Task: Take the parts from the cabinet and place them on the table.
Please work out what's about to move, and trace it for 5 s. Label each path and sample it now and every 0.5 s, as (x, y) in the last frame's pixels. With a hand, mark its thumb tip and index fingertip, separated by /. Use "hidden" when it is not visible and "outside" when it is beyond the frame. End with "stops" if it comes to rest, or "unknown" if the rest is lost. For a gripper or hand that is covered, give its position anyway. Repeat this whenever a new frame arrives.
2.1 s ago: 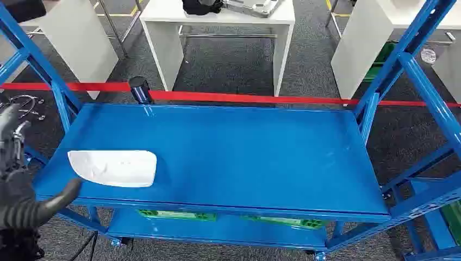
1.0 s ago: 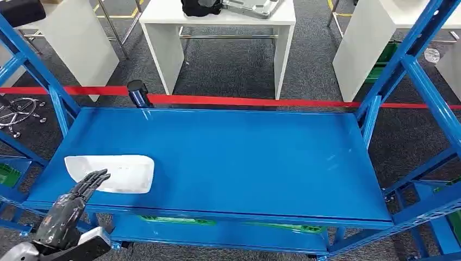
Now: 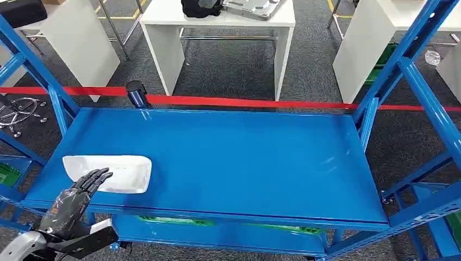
white plastic mirror cover: (109, 173) (120, 171) (109, 172) (114, 170) (112, 170) (108, 169) (107, 168) (111, 165) (112, 162) (114, 140) (99, 128)
left robot hand: (99, 195)/(112, 174) (82, 193)/(92, 172) (74, 196)/(83, 175) (73, 190)/(81, 167) (78, 183)/(86, 161) (84, 181)/(94, 159) (89, 181)/(101, 160) (95, 180)/(105, 165) (97, 179)/(102, 171) (104, 161)/(105, 148) (100, 152)/(97, 131)

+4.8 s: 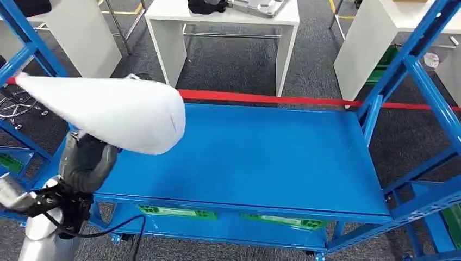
white plastic mirror cover: (115, 111) (76, 154) (112, 215) (121, 218) (122, 218) (121, 219) (122, 221) (124, 221) (130, 221) stops
left robot hand: (112, 141)/(108, 119) (83, 169)/(79, 150) (97, 189)/(99, 193) (111, 196)/(114, 201) (118, 196)/(122, 201) (118, 199)/(122, 205) (125, 200)/(129, 206) (132, 200)/(137, 205) (139, 200)/(144, 206) stops

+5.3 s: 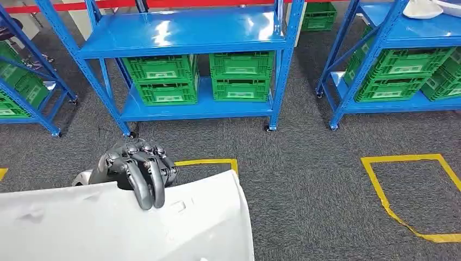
white plastic mirror cover: (130, 222) (133, 224) (137, 227) (139, 226) (143, 224) (150, 224) (152, 224) (147, 224) (140, 225) (142, 229) (148, 231)
left robot hand: (141, 202)/(146, 208) (144, 204)/(149, 210) (151, 209)/(157, 215) (160, 206)/(166, 212) (165, 205)/(171, 209) (166, 205)/(172, 209) (167, 205)/(173, 209) (163, 205)/(169, 209) (162, 207)/(167, 211) (167, 212)/(172, 217) (172, 218)/(178, 222)

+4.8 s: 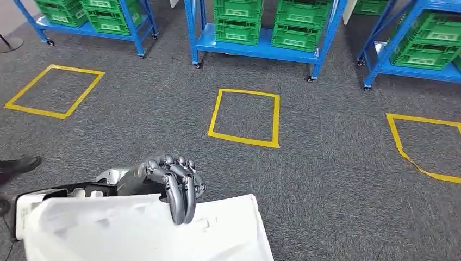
white plastic mirror cover: (148, 232) (148, 229) (156, 233) (148, 240) (148, 237) (150, 228) (160, 231) (168, 231) (182, 231) (220, 232) (226, 230)
left robot hand: (172, 218)/(179, 223) (172, 217)/(178, 221) (174, 225)/(180, 230) (169, 240)/(175, 245) (170, 238)/(176, 243) (170, 225)/(175, 228) (175, 227)/(181, 230) (178, 226)/(185, 229) (183, 226)/(191, 228) (193, 223)/(209, 219) (198, 221)/(216, 212)

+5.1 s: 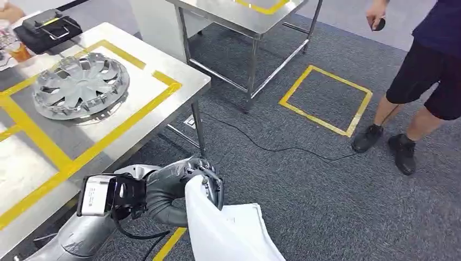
left robot hand: (199, 221)/(217, 211) (202, 224)/(219, 213) (202, 226)/(218, 217) (201, 226)/(218, 217) (202, 227)/(219, 218) (196, 225)/(212, 219) (193, 226)/(209, 222) (194, 226)/(210, 222) (194, 226)/(210, 223) stops

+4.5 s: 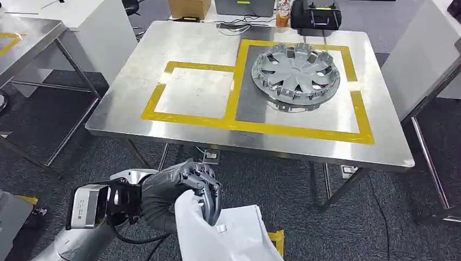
white plastic mirror cover: (221, 232) (219, 232) (218, 233) (219, 229) (233, 208) (247, 187) (248, 161) (201, 143) (170, 148) (159, 149) (156, 149)
left robot hand: (193, 227)/(210, 224) (192, 227)/(208, 225) (191, 227)/(207, 226) (191, 223)/(206, 222) (197, 202)/(207, 196) (202, 181)/(208, 169) (201, 156)/(204, 142) (173, 143)/(178, 135) (152, 157)/(159, 151) (131, 158)/(140, 147) (106, 150)/(119, 127)

